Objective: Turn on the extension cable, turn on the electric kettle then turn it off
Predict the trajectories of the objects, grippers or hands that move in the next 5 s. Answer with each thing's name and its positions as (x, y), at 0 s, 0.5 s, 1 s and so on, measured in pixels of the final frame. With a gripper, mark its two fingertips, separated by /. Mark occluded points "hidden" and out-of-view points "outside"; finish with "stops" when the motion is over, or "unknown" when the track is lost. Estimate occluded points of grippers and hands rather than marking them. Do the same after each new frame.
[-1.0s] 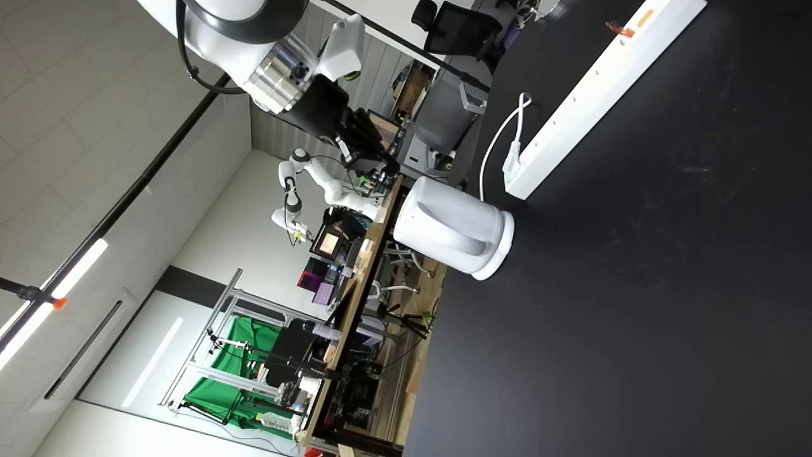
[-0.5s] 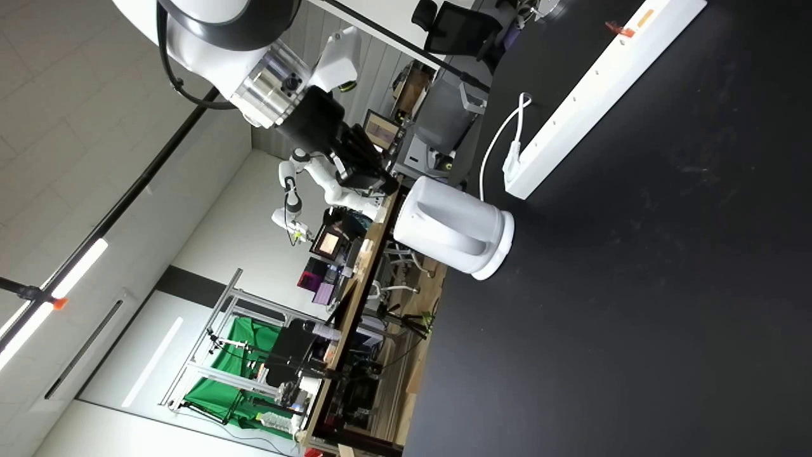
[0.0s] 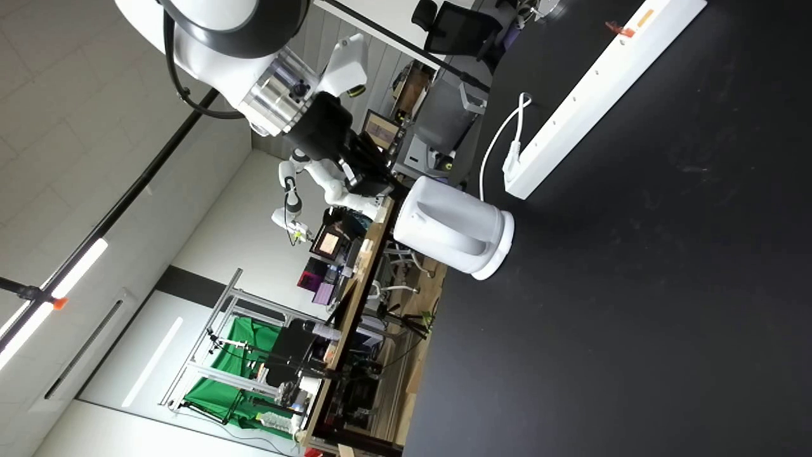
black robot gripper: (398, 196)/(403, 190) (403, 203)/(408, 197) (407, 210)/(412, 204) (409, 217)/(415, 210) (411, 221)/(417, 214) (413, 223)/(420, 217) (414, 224)/(420, 218) (413, 226)/(420, 220) (413, 228)/(419, 221) (412, 230)/(419, 223) (412, 235)/(418, 228)

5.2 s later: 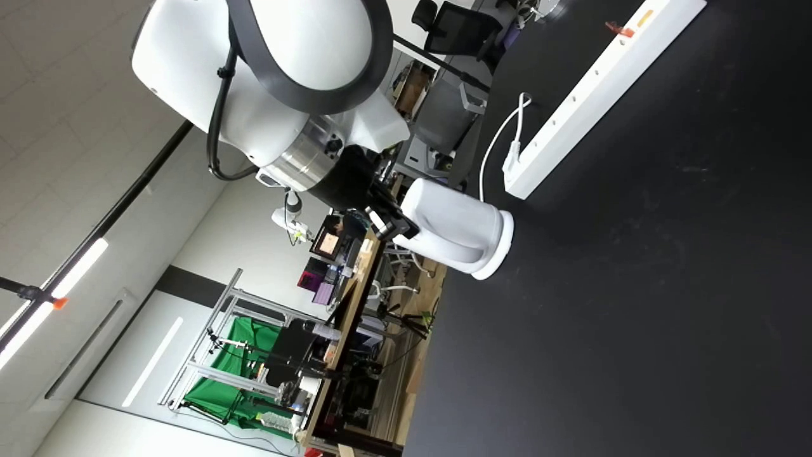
black robot gripper: (411, 237)/(417, 231) (411, 247)/(419, 241) (410, 242)/(418, 236) (410, 237)/(418, 231) (413, 230)/(421, 223) (408, 224)/(416, 217) (400, 218)/(408, 211) (381, 202)/(388, 196) (372, 182)/(379, 176) (372, 172)/(378, 167) (363, 170)/(369, 165)

